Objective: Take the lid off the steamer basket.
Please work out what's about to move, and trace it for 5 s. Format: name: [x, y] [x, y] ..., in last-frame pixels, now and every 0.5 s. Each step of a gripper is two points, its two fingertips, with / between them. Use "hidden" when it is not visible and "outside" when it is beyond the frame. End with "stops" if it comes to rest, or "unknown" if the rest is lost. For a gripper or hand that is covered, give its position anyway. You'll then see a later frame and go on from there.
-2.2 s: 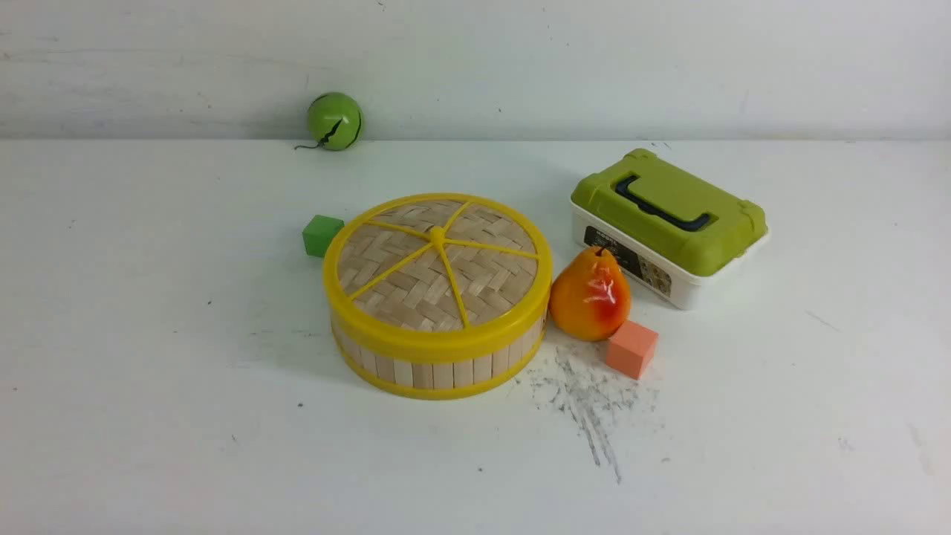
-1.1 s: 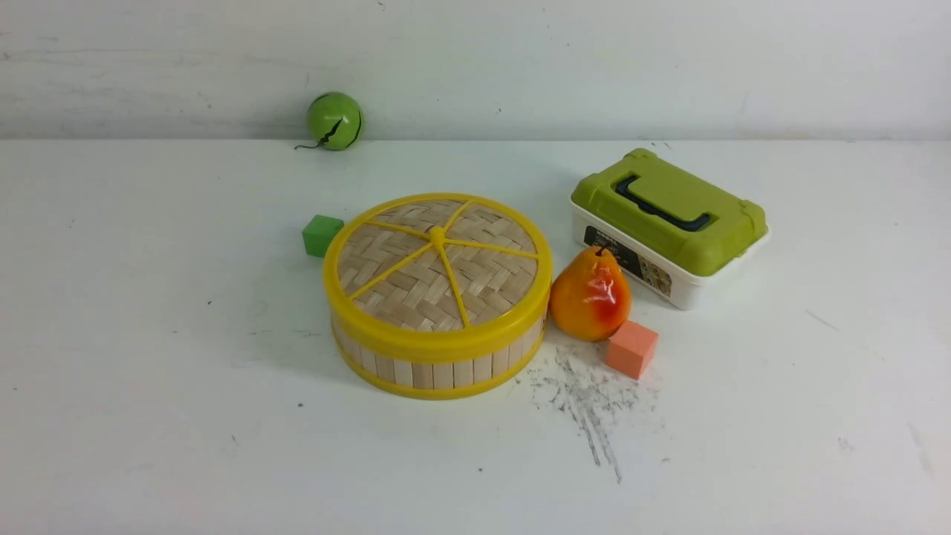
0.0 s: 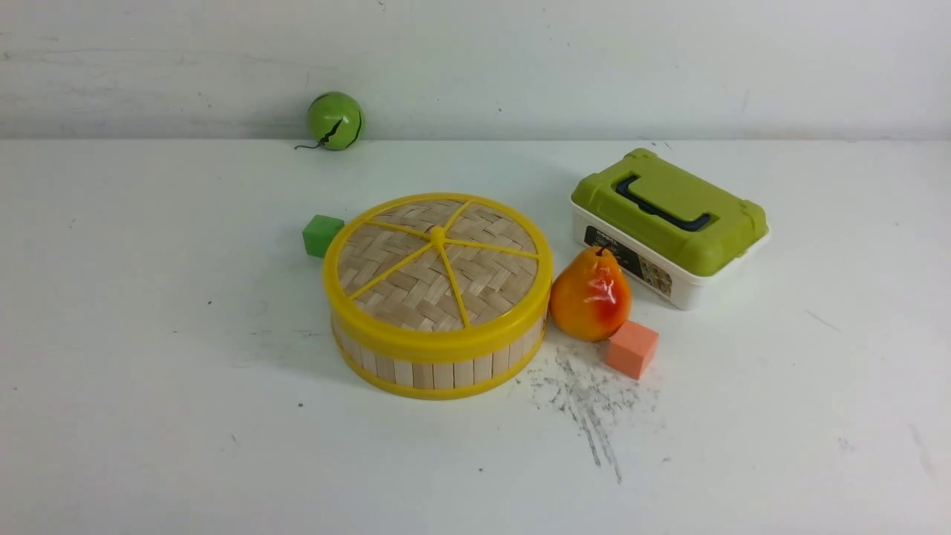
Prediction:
woven bamboo steamer lid with yellow rim: [438, 272] [438, 272] [438, 272] [438, 272] [438, 272] [438, 272] [438, 272] [438, 272] [430, 235] [320, 200] [143, 171]
robot's left gripper: outside outside [43, 398]/[43, 398] [280, 370]/[280, 370] [377, 272]/[377, 272] [409, 179]/[445, 187] [421, 222]/[464, 232] [427, 238]/[462, 247] [435, 238]/[447, 241] outside [133, 122]/[151, 123]

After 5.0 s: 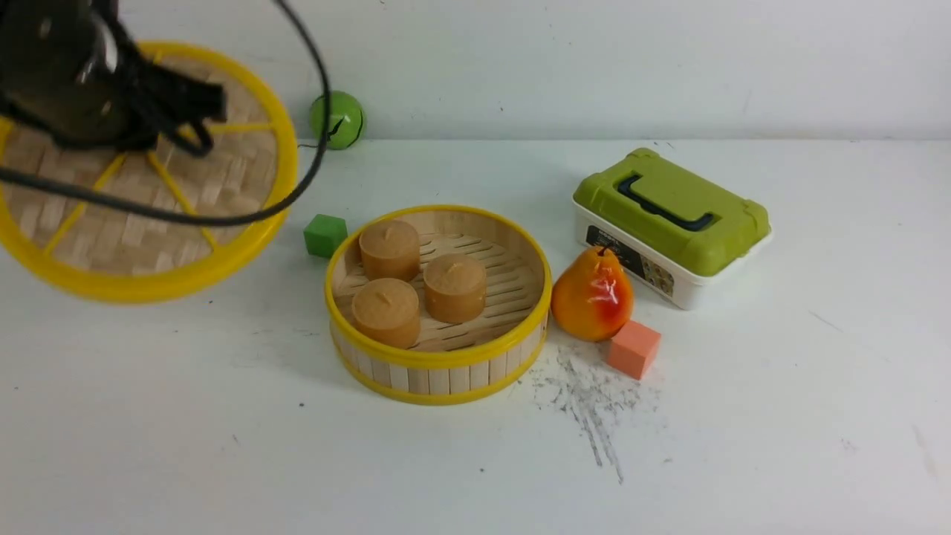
woven bamboo steamer lid with yellow rim: [143, 171] [168, 257] [193, 343] stops
robot's left gripper: [133, 122]/[151, 123] [170, 290]/[184, 286] [126, 300]/[164, 290] [37, 59]/[37, 59] [97, 334]/[97, 334] outside outside outside outside outside outside

